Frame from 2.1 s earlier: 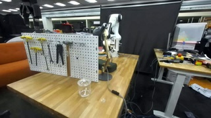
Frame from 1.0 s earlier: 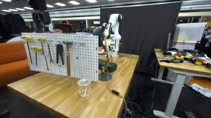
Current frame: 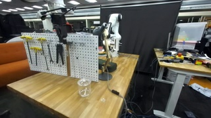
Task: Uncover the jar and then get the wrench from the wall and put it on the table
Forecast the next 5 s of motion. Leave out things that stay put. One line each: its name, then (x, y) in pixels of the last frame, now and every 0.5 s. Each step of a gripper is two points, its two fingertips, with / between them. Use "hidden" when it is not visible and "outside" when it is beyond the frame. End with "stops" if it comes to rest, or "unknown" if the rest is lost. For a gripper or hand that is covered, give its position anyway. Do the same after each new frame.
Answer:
gripper: (65, 44)/(61, 43) (71, 49)/(69, 47) (73, 53)/(73, 50) (73, 53)/(73, 49) (66, 53)/(64, 50) (71, 60)/(70, 57) (79, 68)/(78, 64) (79, 70)/(80, 65) (79, 74)/(81, 69) (79, 74)/(81, 69) (83, 77)/(85, 72)

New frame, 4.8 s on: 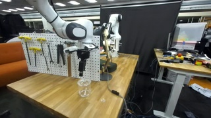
clear jar lid: (84, 82) (84, 82) (84, 82) (84, 82) (84, 82) (85, 81) (87, 85) (89, 92) (90, 100) (88, 105) (88, 105)
gripper: (81, 76)/(83, 71) (85, 77)/(87, 72) (85, 80)/(87, 74) (83, 83)/(86, 77) (83, 83)/(85, 79) (84, 81)/(85, 79) (87, 76)/(88, 74) (91, 85)/(94, 83) (87, 100)/(91, 98) (85, 104)/(90, 100) (90, 94)/(99, 88)

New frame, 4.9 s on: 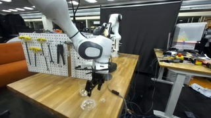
gripper: (89, 97)/(98, 91) (94, 77)/(101, 72) (92, 71)/(97, 66) (86, 69)/(87, 64) (78, 64)/(76, 60) (76, 65)/(74, 60) (70, 65)/(65, 61) (56, 66)/(48, 63) (55, 65)/(47, 63) (52, 59)/(42, 58) (44, 56)/(33, 56)

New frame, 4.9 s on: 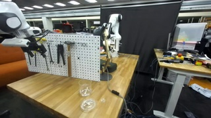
gripper: (44, 57)/(33, 56) (44, 57)/(33, 56) (44, 54)/(33, 53) (45, 52)/(35, 50) (48, 51)/(39, 49) (49, 51)/(39, 49) (48, 52)/(39, 50) (48, 52)/(39, 50) (51, 52)/(42, 51) (52, 52)/(43, 51) (50, 54)/(44, 53)

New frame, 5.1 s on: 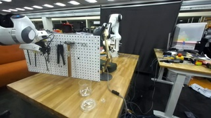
silver wrench: (48, 53) (49, 54) (50, 52) (49, 53) (48, 53) (46, 53) (42, 56) (36, 67) (42, 69) (43, 69) (43, 70)
gripper: (49, 54)/(45, 53) (50, 55)/(48, 54) (51, 54)/(49, 53) (49, 54)/(48, 54) (49, 54)/(47, 54) (47, 53)/(46, 53) (43, 57)/(41, 56) (36, 68)/(35, 67) (42, 70)/(41, 69) (43, 71)/(43, 70) (43, 72)/(43, 70)

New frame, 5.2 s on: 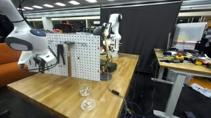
silver wrench: (44, 70) (42, 74) (41, 78) (39, 81) (39, 83) (40, 85) stops
gripper: (43, 73)/(43, 71) (39, 75)/(39, 74) (34, 75)/(34, 74) (35, 77)/(36, 74) (42, 74)/(43, 69) (44, 70)/(45, 63) (43, 71)/(44, 63) (40, 71)/(37, 64) (43, 63)/(38, 58) stops

